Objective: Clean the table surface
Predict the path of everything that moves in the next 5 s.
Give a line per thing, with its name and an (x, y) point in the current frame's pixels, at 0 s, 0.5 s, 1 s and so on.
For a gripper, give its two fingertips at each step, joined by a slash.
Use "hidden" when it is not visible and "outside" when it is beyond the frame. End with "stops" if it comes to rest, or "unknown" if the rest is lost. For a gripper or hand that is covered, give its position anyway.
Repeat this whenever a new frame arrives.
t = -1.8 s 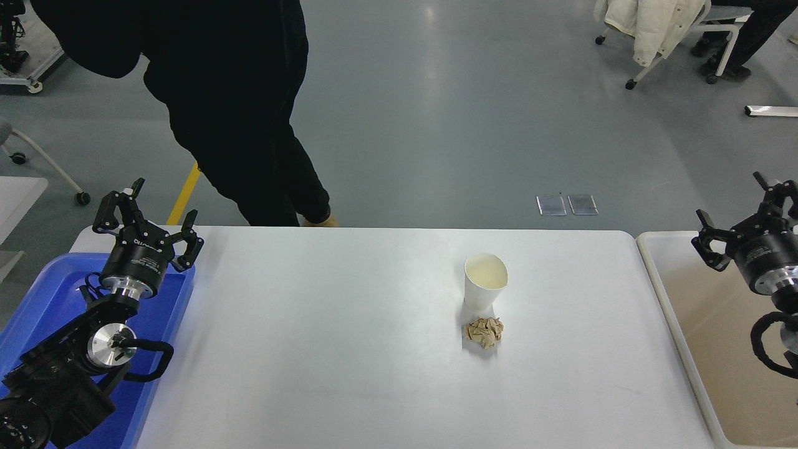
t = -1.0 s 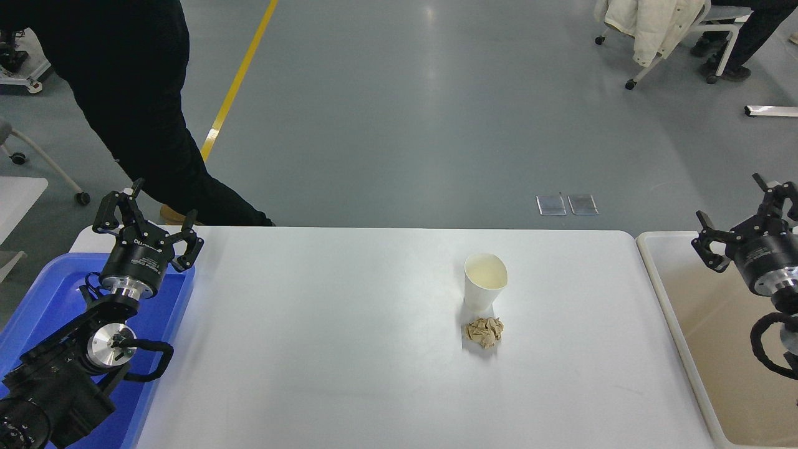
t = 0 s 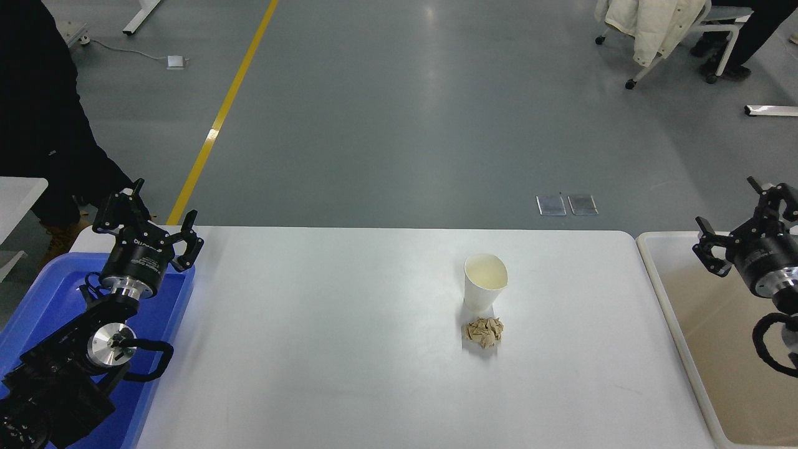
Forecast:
white paper cup: (484, 282) (484, 282) (484, 282) (484, 282) (484, 282) (484, 282) (484, 282) (482, 279) (481, 268) (485, 211) (548, 128)
robot's right gripper: (755, 178)/(705, 214) (649, 157)/(640, 203) (575, 164)/(604, 189) (498, 223)/(536, 216) (483, 252)/(519, 236) (476, 270)/(507, 257) (488, 275)/(503, 269) (498, 274)/(500, 274) (491, 269)/(491, 269) (493, 207)/(493, 207) (562, 119)/(562, 119)

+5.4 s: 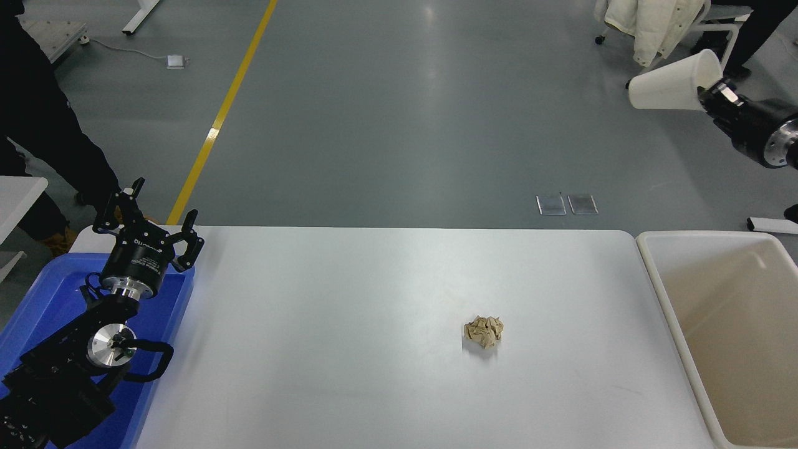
white paper cup: (676, 82) (764, 131) (793, 207) (784, 277) (771, 308) hidden hidden hidden hidden hidden hidden
robot's right gripper: (684, 88)/(684, 88) outside outside outside (795, 318)/(796, 318) (779, 301)/outside (776, 241)/outside outside outside/(751, 52) (744, 98)/(689, 138) (717, 158)/(667, 191)

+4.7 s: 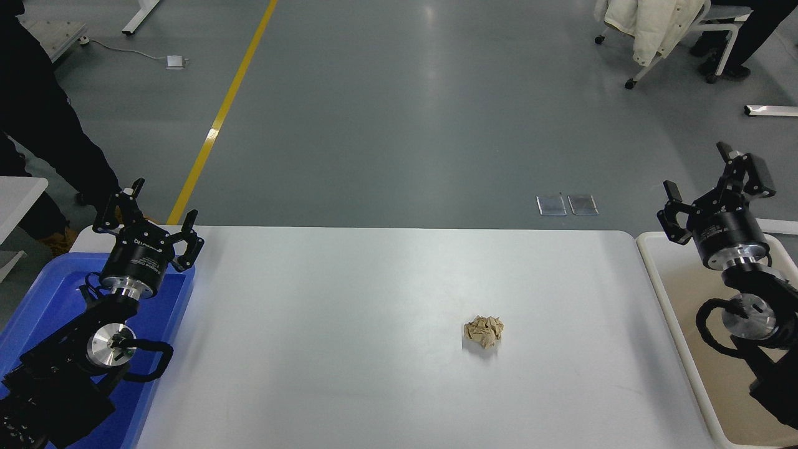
crumpled brown paper ball: (484, 332) (484, 332) (484, 332) (484, 332) (484, 332) (484, 332) (484, 332) (484, 332) (484, 331) (481, 326) (471, 305)
robot's right gripper: (726, 138)/(674, 173) (719, 149)/(670, 184) (718, 106)/(679, 150) (585, 88)/(596, 125) (455, 207)/(490, 195) (438, 292)/(466, 262) (451, 337)/(477, 306) (463, 340)/(489, 311) (474, 349)/(494, 328) (480, 342)/(485, 337) (472, 323)/(472, 323)

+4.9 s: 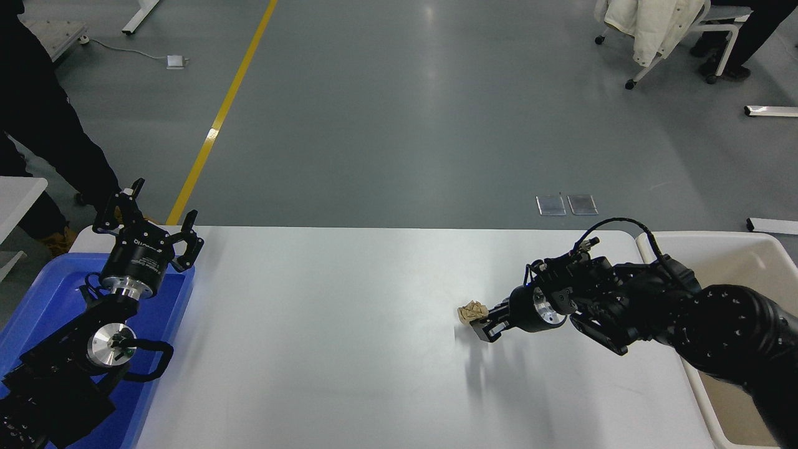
crumpled brown paper ball: (474, 316) (461, 261) (515, 136) hidden hidden hidden hidden (764, 317) hidden hidden hidden
robot's right gripper: (475, 329)/(475, 329) (459, 272)/(459, 272) (507, 143)/(507, 143) (679, 116)/(679, 116) outside (796, 276)/(796, 276) (741, 305)/(777, 337) (741, 302)/(782, 338) (757, 209)/(780, 251) (770, 27)/(739, 84) (747, 51)/(696, 100)

